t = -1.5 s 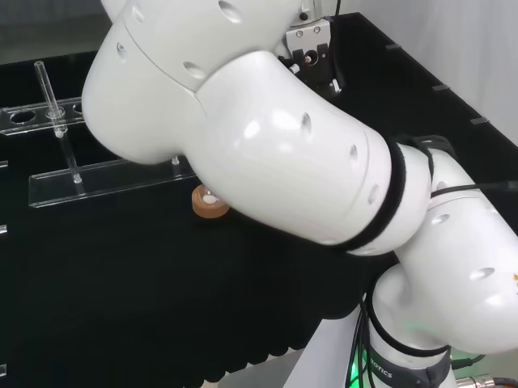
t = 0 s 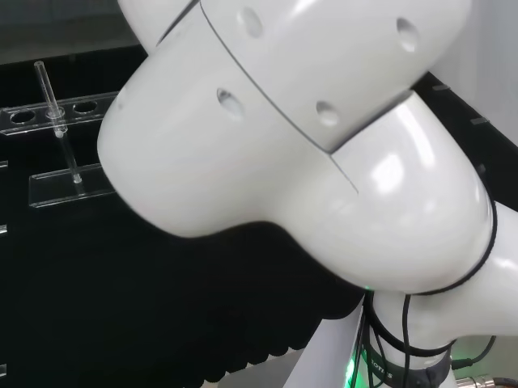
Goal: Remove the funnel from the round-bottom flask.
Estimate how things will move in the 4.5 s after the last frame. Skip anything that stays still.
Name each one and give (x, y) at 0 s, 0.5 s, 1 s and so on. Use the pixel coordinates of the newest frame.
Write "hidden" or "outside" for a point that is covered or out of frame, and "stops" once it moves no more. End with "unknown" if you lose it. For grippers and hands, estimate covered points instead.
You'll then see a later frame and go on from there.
robot's hand: (217, 118) (189, 125) (186, 131) (189, 137) (191, 145) (200, 156) (202, 155) (204, 152) (192, 142) (186, 127)

